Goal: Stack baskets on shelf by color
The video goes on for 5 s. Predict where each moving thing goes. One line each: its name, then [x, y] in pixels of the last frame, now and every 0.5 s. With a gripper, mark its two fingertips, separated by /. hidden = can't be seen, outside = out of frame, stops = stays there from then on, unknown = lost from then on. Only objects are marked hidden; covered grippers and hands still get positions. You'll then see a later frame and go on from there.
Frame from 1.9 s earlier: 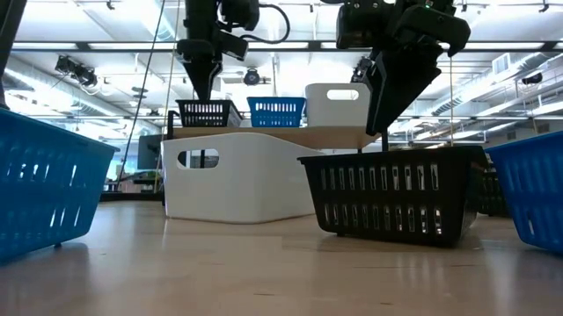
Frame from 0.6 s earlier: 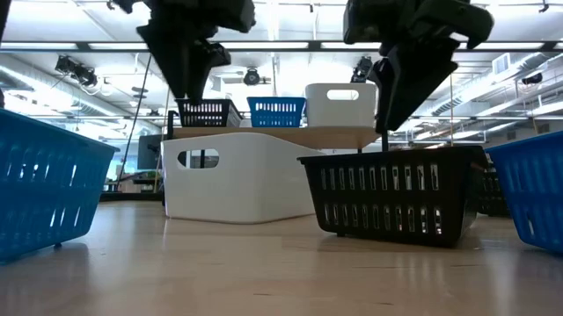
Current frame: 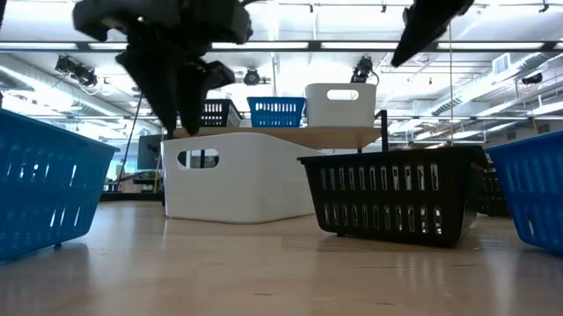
white plastic bin: [244, 178] [244, 178] [259, 163] [308, 51] [327, 9] [326, 40] [336, 47] [334, 54] [327, 74] [332, 85] [330, 83]
robot's left gripper: [191, 136]/[169, 131] [208, 160]/[191, 159] [230, 135]/[230, 135] [285, 19]/[285, 19] outside [323, 15]/[323, 15] [336, 36]/[336, 36] [329, 40]/[329, 40] [322, 61]/[322, 61] [331, 62]/[332, 62] [324, 61]/[326, 62]
robot's right gripper: [397, 58]/[394, 66] [389, 56]/[387, 64] [394, 51]/[391, 58] [418, 52]/[412, 57] [424, 50]/[417, 55] stops

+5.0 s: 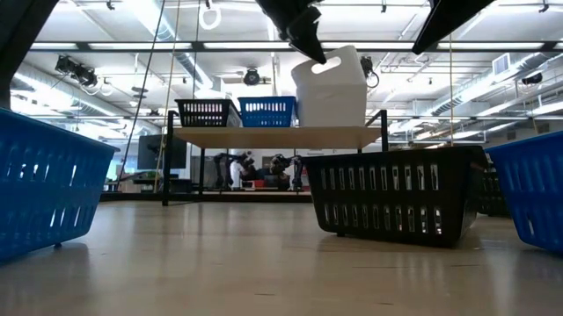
robot's left gripper: [324, 61]/[326, 62] [319, 34]/[322, 33] outside outside outside outside outside outside outside stops
robot's right gripper: [421, 49]/[415, 54] [422, 49]/[416, 54] [410, 44]/[409, 48] [388, 27]/[395, 27] [340, 15]/[345, 16] [328, 43]/[330, 43] [330, 53]/[330, 54] [328, 50]/[327, 53] [335, 68]/[335, 70] [336, 72]/[336, 72] [331, 62]/[331, 62]

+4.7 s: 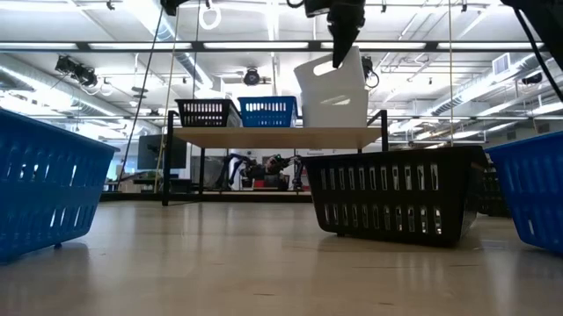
white plastic bin: [332, 84] [331, 83] [330, 83] [334, 85] [339, 88] [343, 89] [344, 81] [334, 67] [331, 76] [331, 86] [334, 92]
robot's right gripper: [335, 68]/[335, 68] [331, 63]/[331, 63] [332, 66]/[333, 66] [332, 65]/[333, 67] [332, 64]/[333, 67] [342, 85]/[343, 86] [339, 79]/[339, 79] [327, 60]/[327, 61] [325, 69]/[325, 69] [324, 88]/[324, 88] [321, 88]/[321, 88]

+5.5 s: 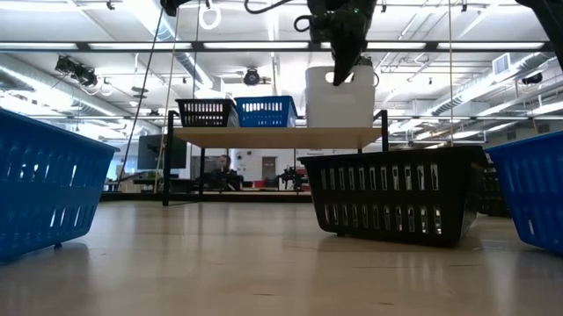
robot's right gripper: [335, 85]/[335, 86] [342, 86]/[343, 90] [345, 87]/[345, 91] [347, 94]/[347, 97] [329, 62]/[330, 66] [278, 39]/[278, 43] [269, 94]/[270, 96] [273, 102]/[274, 103] [276, 103]/[278, 104] [300, 82]/[301, 86] [341, 78]/[344, 84]

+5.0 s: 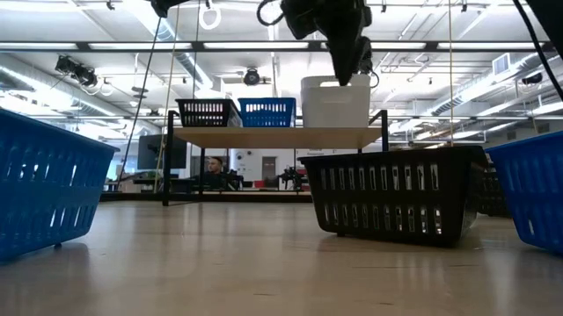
black slotted basket: [394, 195] [394, 195] [394, 195] [394, 195] [394, 195] [390, 195] [384, 194] [384, 194] [341, 190] [287, 185] [267, 192]
robot's right gripper: [341, 78]/[344, 84] [426, 131]/[426, 137] [429, 158]/[435, 166] [410, 170]/[417, 176] [391, 172]/[397, 177] [371, 185]/[377, 189] [299, 149]/[307, 155] [399, 122]/[396, 135] [459, 157]/[453, 164] [371, 174]/[373, 179] [419, 177]/[420, 185]

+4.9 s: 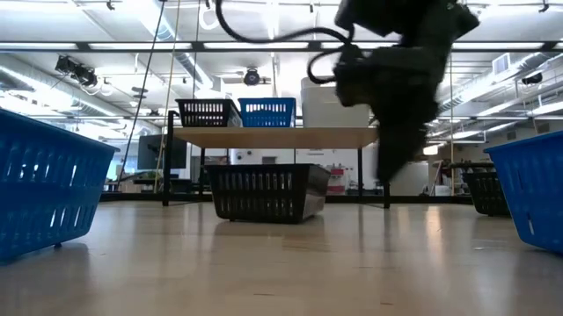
black slotted basket: [267, 192] [267, 192] [267, 192] [267, 192] [267, 192] [271, 190] [287, 129] [261, 66] [221, 42] [214, 52] [216, 69]
robot's left gripper: outside outside [268, 56]/[259, 45] [274, 123]/[268, 118] [269, 180]/[257, 179] [253, 186]/[250, 186] [290, 124]/[290, 124] [237, 54]/[236, 54] [212, 8]/[211, 8] [210, 45]/[210, 44] [217, 60]/[217, 59]
robot's right gripper: [379, 177]/[382, 184] [488, 101]/[483, 117] [522, 37]/[511, 58] [515, 17]/[501, 39] [514, 18]/[500, 40] [534, 8]/[517, 33] [545, 0]/[525, 27] [543, 3]/[523, 29] [475, 38]/[464, 52] [401, 32]/[398, 41] [389, 32]/[388, 39]

